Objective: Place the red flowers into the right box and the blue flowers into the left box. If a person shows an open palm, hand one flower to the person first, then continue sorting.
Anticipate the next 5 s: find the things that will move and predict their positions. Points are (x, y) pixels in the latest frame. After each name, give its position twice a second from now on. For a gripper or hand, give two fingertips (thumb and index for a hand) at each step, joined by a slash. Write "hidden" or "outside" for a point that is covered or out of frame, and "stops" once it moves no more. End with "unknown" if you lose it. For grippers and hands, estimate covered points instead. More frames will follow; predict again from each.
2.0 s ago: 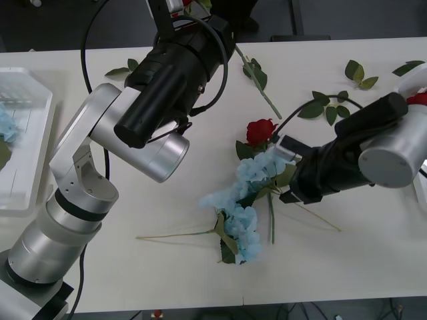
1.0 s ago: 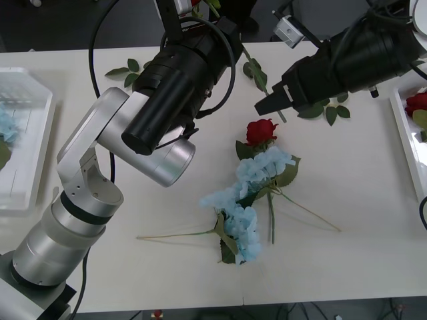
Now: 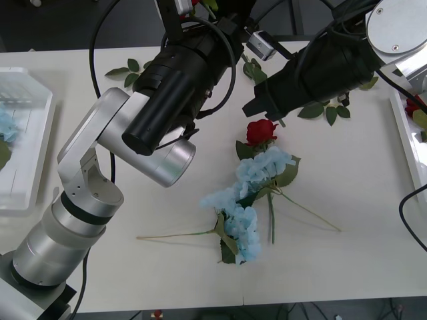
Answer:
red rose: (230, 42) (264, 33) (365, 15) hidden hidden hidden hidden hidden hidden hidden hidden
blue hydrangea: (219, 225) (219, 225) (219, 225) (219, 225) (219, 225) (219, 225) (219, 225) (219, 225) (219, 225) (218, 222) (147, 169)
robot's left gripper: (233, 16)/(213, 22) (246, 12)/(202, 25) (247, 13)/(202, 26) (215, 45)/(176, 56) (160, 131)/(123, 112) (153, 203)/(139, 161) (172, 244)/(165, 202) (194, 252)/(187, 214) (198, 247)/(193, 226) (197, 234)/(197, 234) (166, 195)/(166, 195)
robot's right gripper: (245, 110)/(245, 110) (263, 107)/(263, 106) (387, 99)/(388, 99) outside outside outside outside (370, 140)/(392, 129) (329, 172)/(343, 147) (303, 200)/(316, 171) (297, 210)/(311, 181)

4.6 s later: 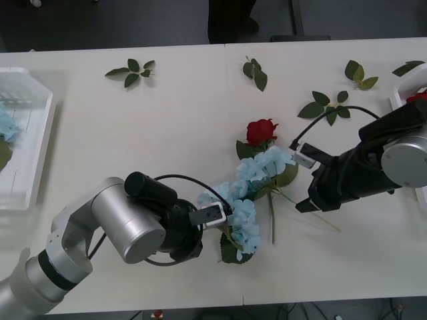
blue hydrangea: (218, 221) (130, 157) (77, 118) hidden hidden (10, 150) stops
blue hydrangea: (274, 182) (274, 182) (274, 182) (275, 181) (273, 162) (256, 113) (212, 53) (215, 28) hidden hidden hidden
human hand: outside outside outside outside outside outside (194, 37)/(216, 62) (181, 46)/(207, 75) outside outside outside
robot's left gripper: (198, 234)/(198, 233) (144, 180)/(144, 180) outside outside outside outside stops
robot's right gripper: (299, 206)/(313, 178) (293, 210)/(307, 182) (275, 211)/(291, 184) (278, 199)/(284, 190) (281, 191)/(282, 191) (261, 133)/(261, 133) (213, 86)/(214, 86) (218, 24)/(218, 24) outside outside outside

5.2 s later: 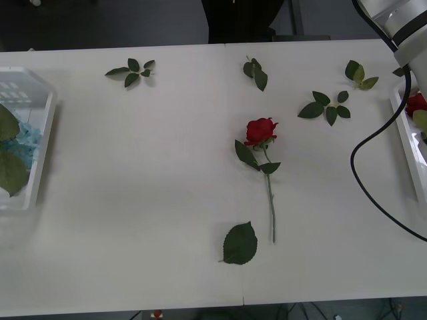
red rose: (262, 167) (262, 167) (262, 167) (262, 167) (262, 167) (262, 167) (262, 167) (264, 165) (266, 163) (264, 163) (266, 158)
robot's left gripper: outside outside outside outside outside outside outside outside (33, 143)/outside (85, 147)/(63, 102) (133, 179)/(118, 135)
robot's right gripper: outside outside outside (211, 60)/(240, 57) (253, 124)/(284, 115) (268, 158)/(299, 146) (254, 164)/(284, 154) (257, 163)/(278, 156) (258, 161)/(275, 156) (263, 159)/(268, 158) (265, 159)/(265, 158)

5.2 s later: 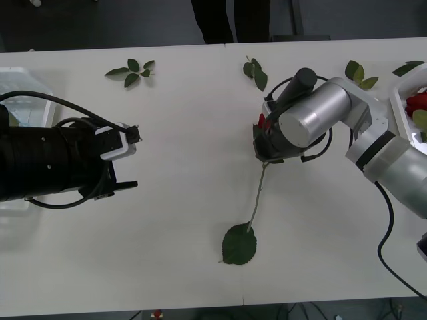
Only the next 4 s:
red rose: (266, 155) (378, 98) hidden hidden hidden hidden hidden hidden hidden
robot's left gripper: (133, 180)/(121, 132) (148, 179)/(137, 134) (115, 195)/(120, 161) (107, 186)/(119, 154) (118, 185)/(128, 148) (121, 186)/(128, 150) stops
robot's right gripper: (268, 153)/(269, 153) (378, 92)/(379, 92) outside outside outside (424, 123)/outside (372, 101)/(375, 72) (349, 133)/(342, 100) (332, 140)/(329, 106)

